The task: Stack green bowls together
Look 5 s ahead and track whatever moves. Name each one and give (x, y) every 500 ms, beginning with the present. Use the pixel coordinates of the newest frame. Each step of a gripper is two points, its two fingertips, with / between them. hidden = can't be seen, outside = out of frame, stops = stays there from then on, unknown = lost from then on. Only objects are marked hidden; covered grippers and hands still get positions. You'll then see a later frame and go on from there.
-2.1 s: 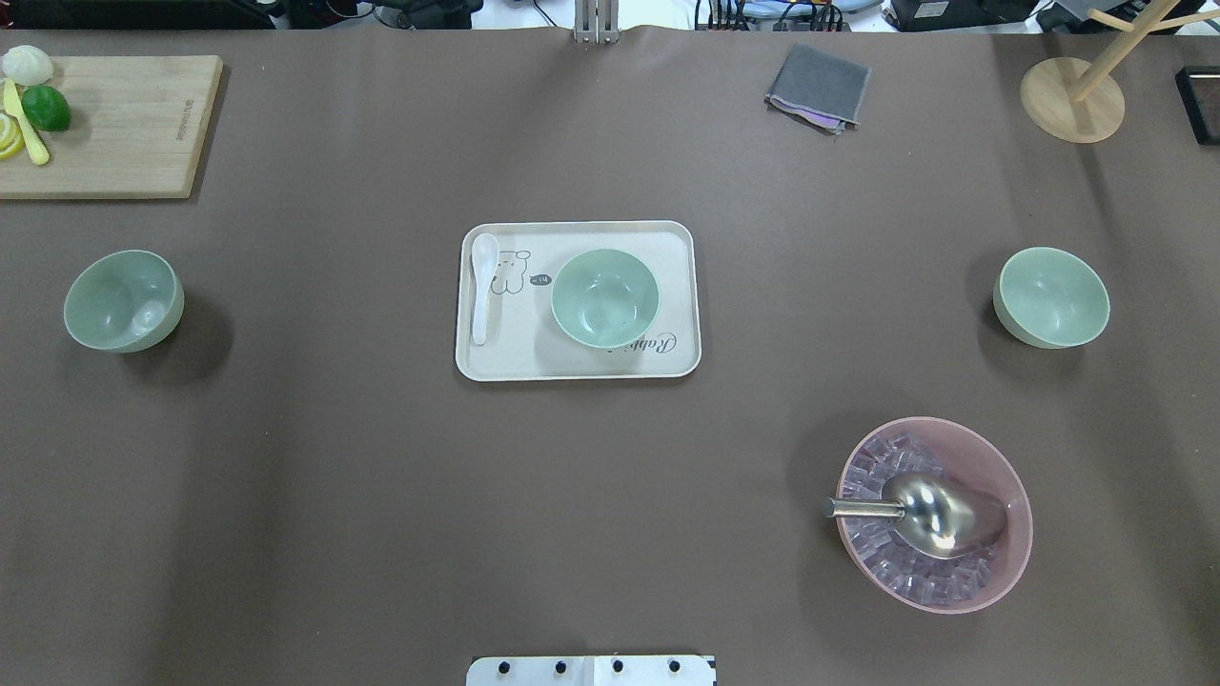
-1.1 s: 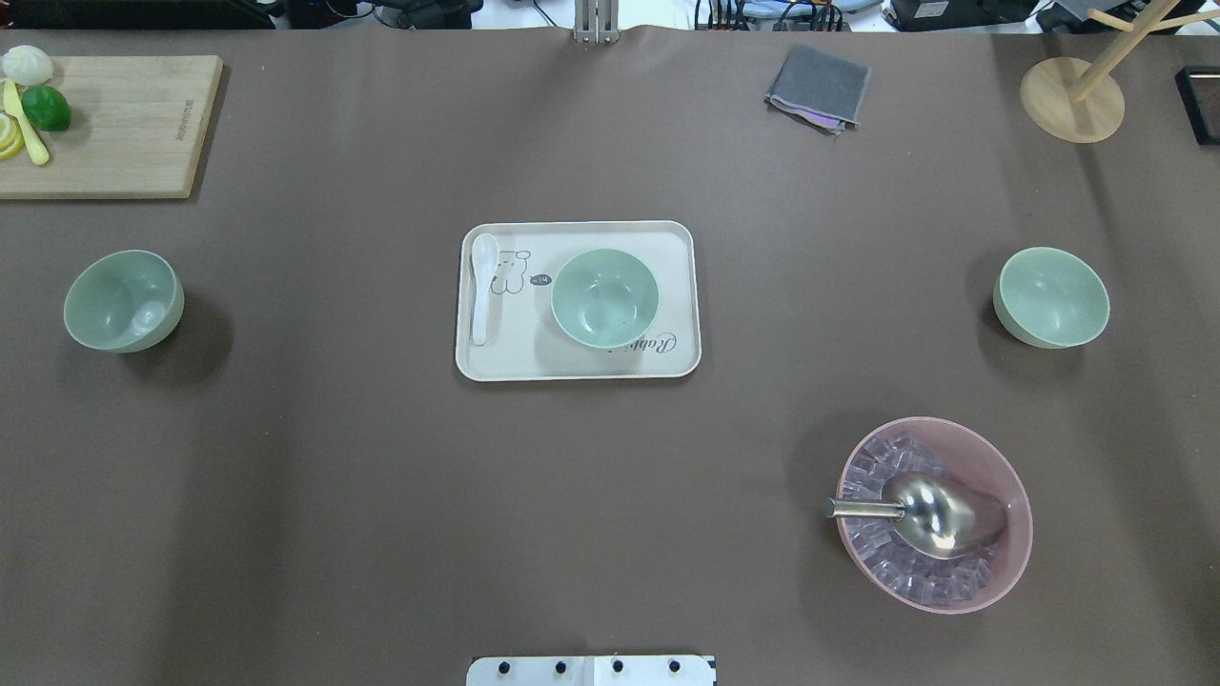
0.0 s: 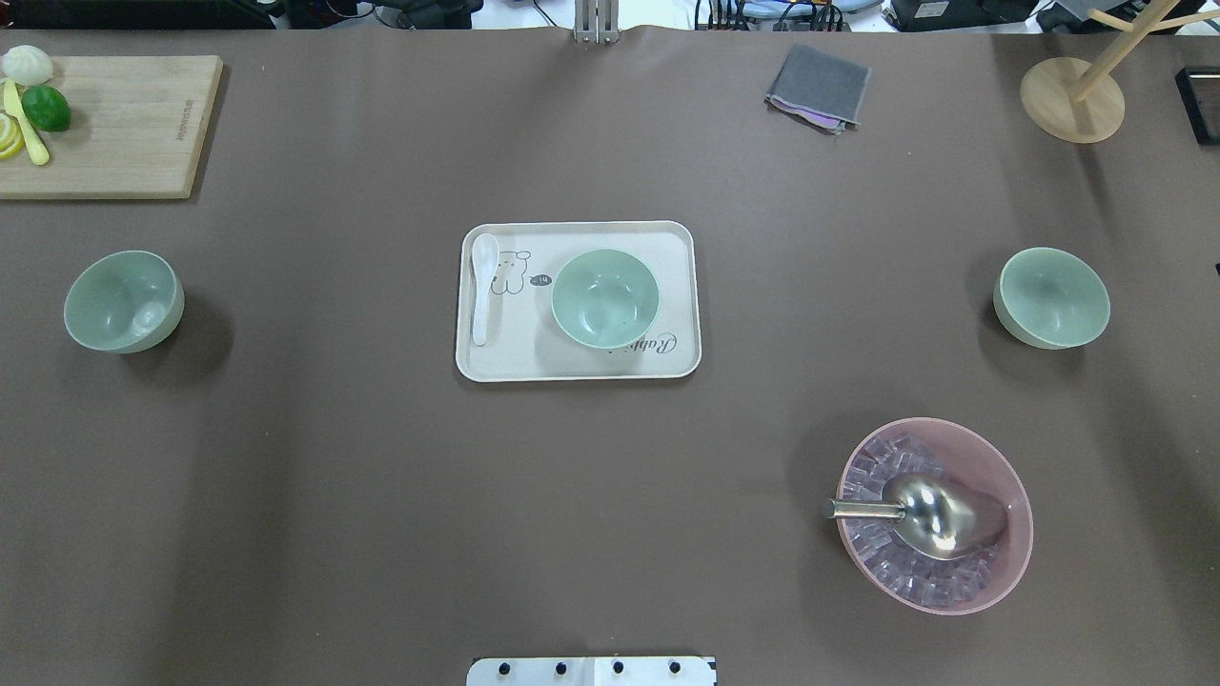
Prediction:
light green bowl: (1050, 297) (1050, 297) (1049, 297) (1047, 297) (1022, 278) (923, 240) (804, 229) (707, 249) (636, 275) (615, 277) (604, 281)
light green bowl: (124, 301) (124, 301) (124, 301) (124, 301) (124, 301) (124, 301) (124, 301) (140, 290) (240, 252) (387, 244) (479, 257)
robot's left gripper: outside outside outside outside outside outside/(52, 303) (47, 293)/(99, 290) (83, 296)/(88, 296) (189, 261)/(192, 260) (342, 276)/(346, 274) (429, 295)/(433, 293)
robot's right gripper: outside (1082, 238)/(1145, 234) (1060, 272)/(1119, 270) (1074, 295)/(1101, 295) (1066, 283)/(1069, 282) (961, 250)/(964, 251) (855, 250)/(858, 251) (752, 273)/(756, 274) (689, 304)/(693, 305) (669, 298)/(672, 299) (654, 300)/(657, 302)

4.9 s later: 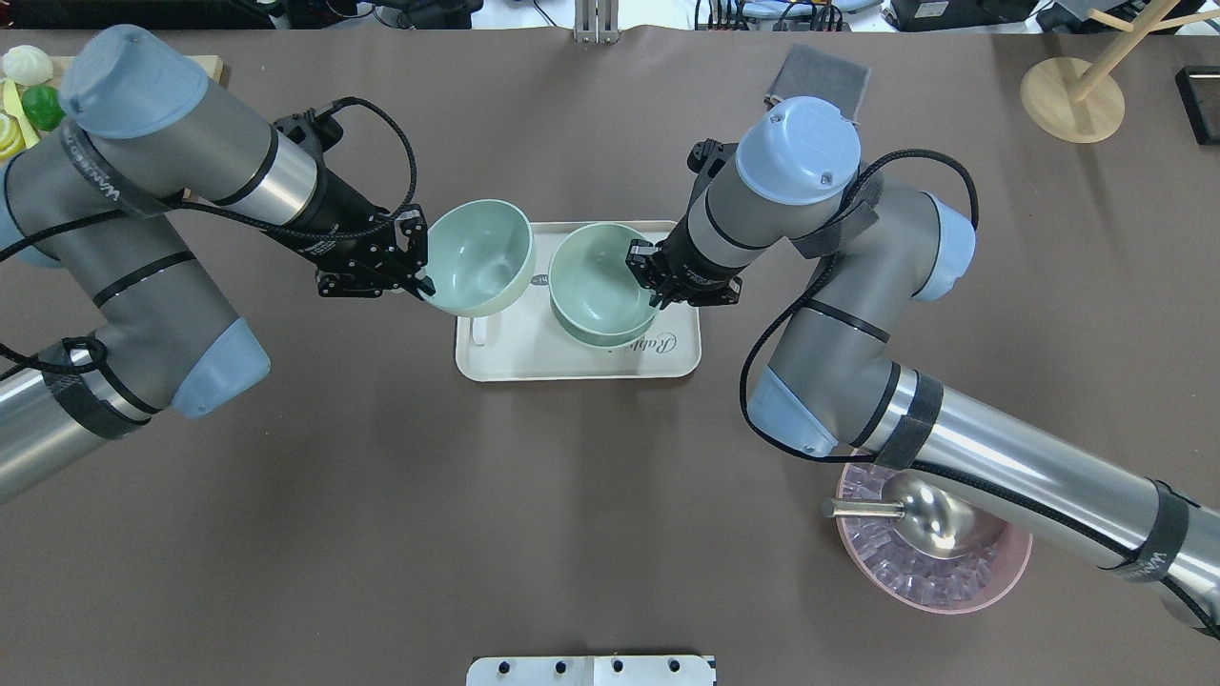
light green bowl: (477, 257) (505, 251) (553, 256) (598, 271) (614, 271) (608, 282) stops
robot's left gripper: (424, 294)/(427, 292) (451, 292)/(455, 289) (505, 299)/(509, 296) (545, 312)/(548, 310) (563, 301)/(566, 299) (552, 300)/(569, 290) (441, 287)/(504, 256) (93, 290)/(162, 294) outside outside outside
robot's right gripper: (656, 300)/(660, 301) (642, 298)/(647, 300) (694, 245)/(755, 271) (829, 216)/(896, 245) (866, 220)/(932, 250) (883, 224)/(948, 255) (927, 235)/(993, 263) (1065, 267)/(1131, 277) outside outside outside

